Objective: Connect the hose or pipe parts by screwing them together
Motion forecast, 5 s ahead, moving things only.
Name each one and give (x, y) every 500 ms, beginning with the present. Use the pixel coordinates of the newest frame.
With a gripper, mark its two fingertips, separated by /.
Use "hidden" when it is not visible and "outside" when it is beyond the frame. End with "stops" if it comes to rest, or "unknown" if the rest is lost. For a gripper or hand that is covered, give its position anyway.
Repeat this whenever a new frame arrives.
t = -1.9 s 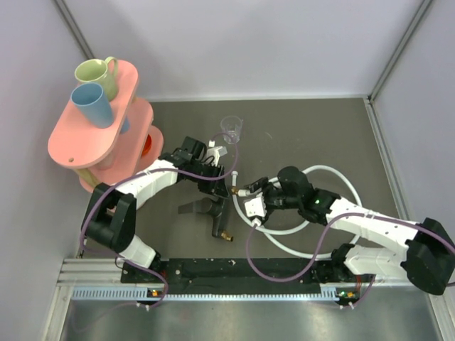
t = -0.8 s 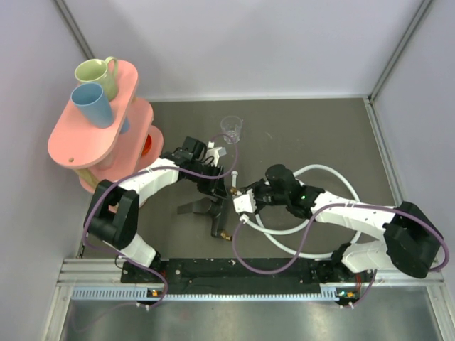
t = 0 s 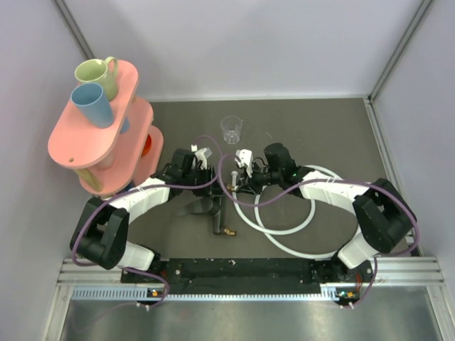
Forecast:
robot's right gripper: (235, 190)/(236, 186) (231, 189)/(233, 187) (232, 186)/(238, 177) (242, 187)/(242, 167) (241, 198)/(238, 183) (240, 188)/(239, 186) (238, 190)/(238, 186) (234, 191)/(235, 188) (231, 190)/(233, 188) (234, 184)/(243, 165) (238, 166)/(250, 143)

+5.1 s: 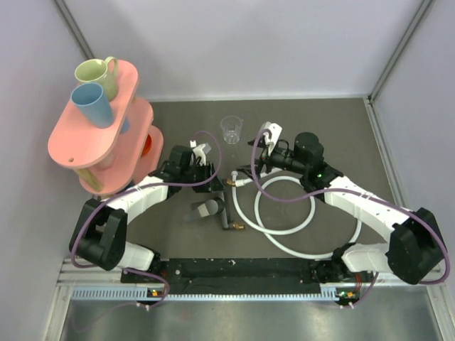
robot's right gripper: (237, 167)/(248, 143) (237, 177)/(242, 159) (245, 188)/(243, 175) (239, 184)/(238, 181) (240, 188)/(239, 185) (241, 193)/(241, 190) (236, 193)/(236, 190) (237, 194)/(241, 182) (246, 199)/(247, 179) (245, 187)/(242, 176) (248, 185)/(245, 178)

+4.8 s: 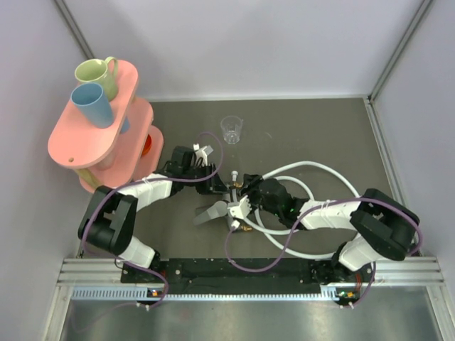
dark grey faucet with brass fittings: (222, 209) (221, 208) (219, 205) (217, 205) (211, 205) (211, 205) (210, 204) (209, 208) stops
robot's left gripper: (225, 192)/(229, 191) (224, 192)/(227, 191) (224, 191)/(226, 190) (225, 192)/(225, 192) (220, 186)/(227, 185) (214, 190)/(223, 190) (221, 193)/(225, 193) (218, 195)/(224, 194) (216, 196)/(221, 195) (213, 191)/(219, 191) (213, 190)/(219, 191)
robot's right gripper: (247, 185)/(244, 176) (247, 184)/(247, 180) (248, 191)/(248, 187) (247, 193)/(247, 189) (242, 191)/(242, 187) (241, 190)/(241, 186) (240, 189)/(240, 185) (237, 191)/(238, 187) (233, 192)/(234, 188) (230, 173)/(233, 167) (235, 190)/(238, 188)

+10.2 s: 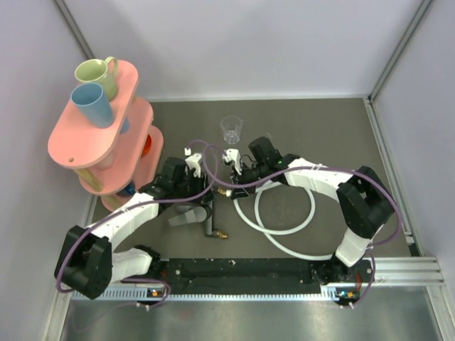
dark grey faucet with brass fittings: (199, 214) (198, 209) (198, 206) (203, 204) stops
robot's left gripper: (210, 196)/(216, 197) (207, 190)/(213, 192) (205, 187)/(211, 188) (210, 185)/(216, 187) (209, 186)/(215, 187) (212, 189)/(218, 189) (214, 191)/(219, 192) (213, 193)/(219, 194) (212, 190)/(218, 192) (211, 189)/(217, 191) (212, 186)/(218, 189)
robot's right gripper: (229, 197)/(230, 195) (226, 192)/(227, 191) (223, 188)/(223, 188) (224, 185)/(227, 184) (237, 177)/(243, 165) (236, 199)/(235, 183) (235, 190)/(233, 180) (233, 187)/(233, 185) (231, 188)/(232, 185) stops

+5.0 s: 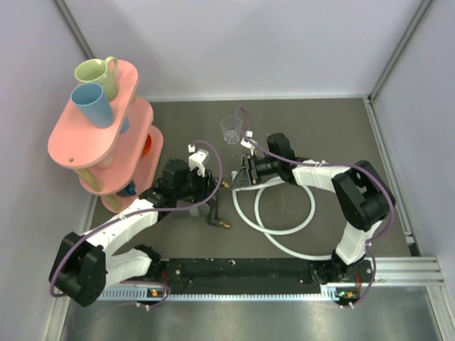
robot's right gripper: (229, 187)/(232, 187) (238, 184)/(243, 169) (244, 201)/(243, 184) (239, 192)/(236, 180) (232, 186)/(232, 183) (231, 180)/(232, 177) (229, 181)/(230, 182) (239, 167)/(245, 157) (239, 199)/(238, 180) (238, 193)/(236, 184) (233, 186)/(233, 183)

